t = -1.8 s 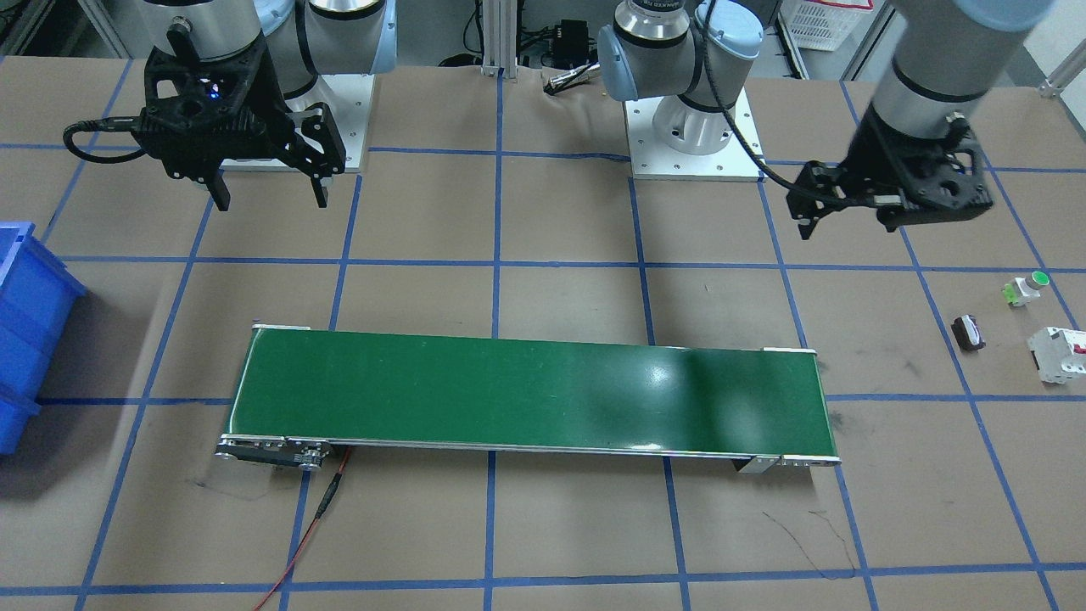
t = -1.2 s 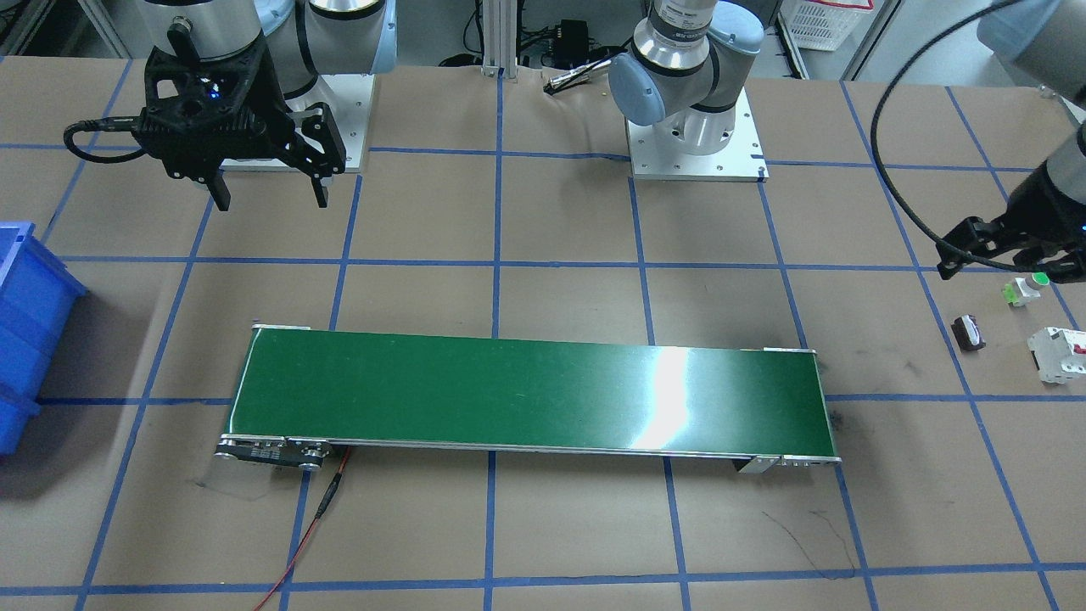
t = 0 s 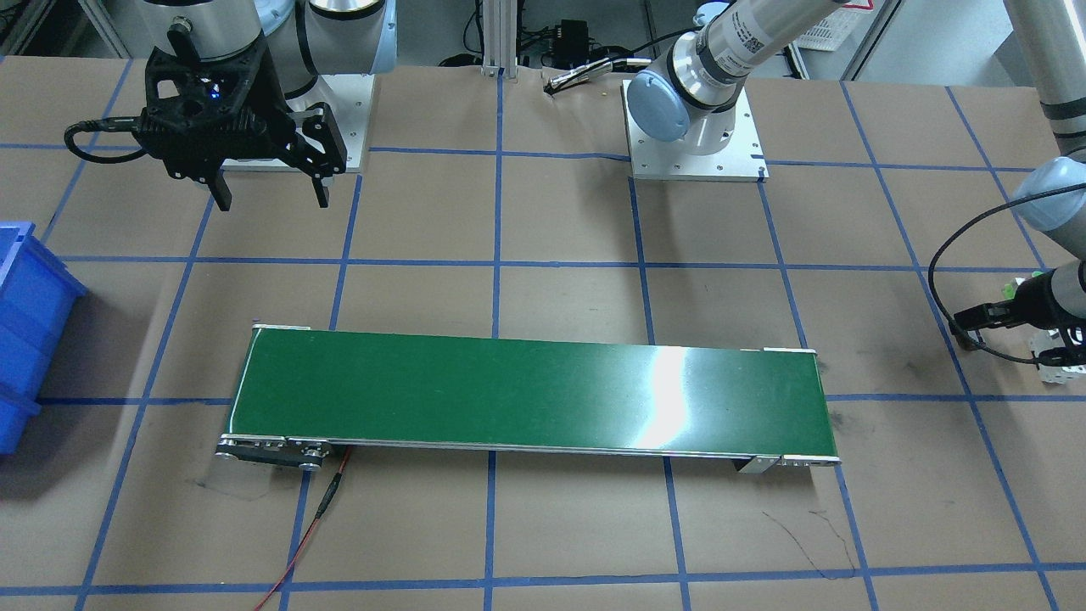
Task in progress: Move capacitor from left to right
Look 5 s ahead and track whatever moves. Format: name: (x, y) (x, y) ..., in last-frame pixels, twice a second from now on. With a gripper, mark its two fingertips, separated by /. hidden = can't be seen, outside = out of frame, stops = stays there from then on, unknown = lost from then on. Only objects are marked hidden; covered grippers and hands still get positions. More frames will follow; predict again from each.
small black capacitor: (967, 333) (967, 333) (967, 333) (959, 333) (951, 334) (869, 367) (816, 401) (793, 408) (770, 416) (731, 413) (699, 412)
robot's left gripper: (1003, 323)/(952, 329) (986, 327)/(942, 331) (982, 328)/(942, 331) (984, 311)/(965, 312) (981, 307)/(956, 306) (871, 358)/(846, 355) (821, 389)/(798, 385) (803, 410)/(781, 406) (816, 379)/(764, 374) (849, 316)/(776, 311) (820, 267)/(744, 257)

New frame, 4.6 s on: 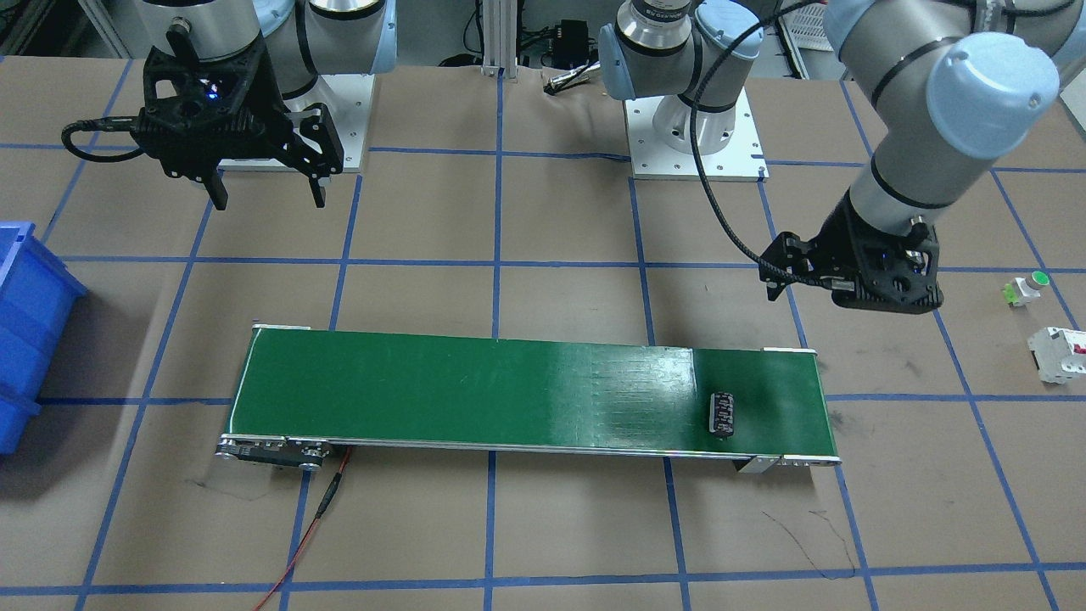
small black capacitor: (721, 412) (692, 412) (662, 411) (633, 411) (601, 409) (569, 408) (537, 407) (504, 406) (472, 404) (438, 403) (404, 403)
robot's left gripper: (845, 300)/(771, 294) (815, 259)/(739, 250) (808, 247)/(731, 242) stops
robot's right gripper: (318, 203)/(228, 205) (321, 213)/(232, 215) (335, 295)/(250, 299) (356, 364)/(280, 369) (353, 375)/(284, 379) (348, 373)/(281, 376) (346, 372)/(280, 375) (343, 374)/(275, 376) (340, 376)/(271, 379) (343, 378)/(275, 380) (346, 384)/(279, 382)

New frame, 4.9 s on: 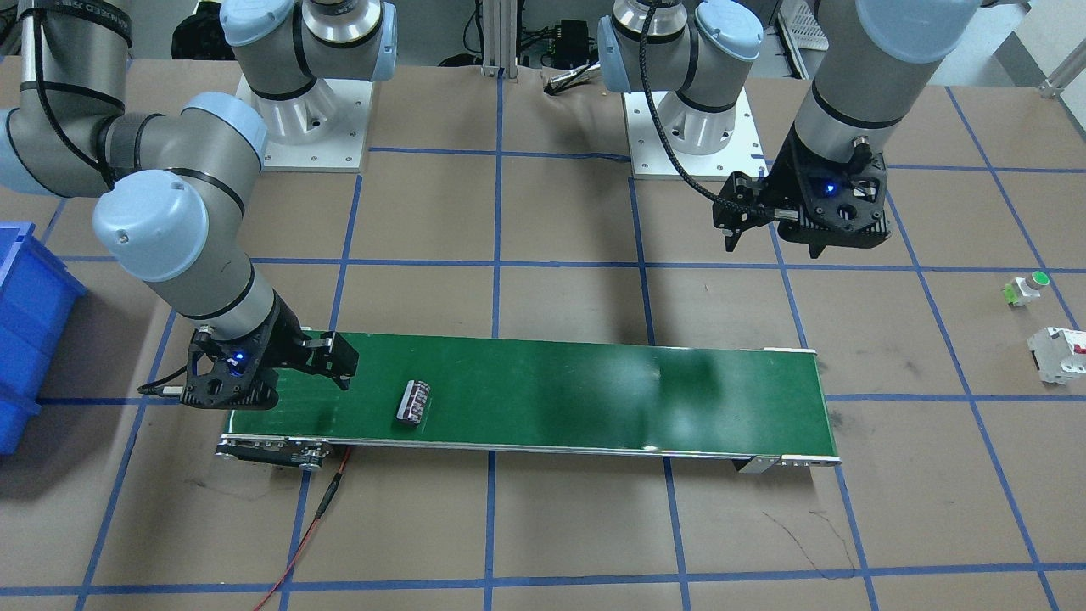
small black capacitor: (412, 402) (378, 403) (343, 405) (302, 403) (241, 393) (195, 385) hidden hidden hidden hidden hidden
robot's right gripper: (344, 381)/(278, 381) (350, 394)/(286, 386) (360, 402)/(298, 393) (345, 406)/(293, 398) (289, 402)/(264, 398) (174, 375)/(143, 372) outside outside outside outside (70, 228)/outside

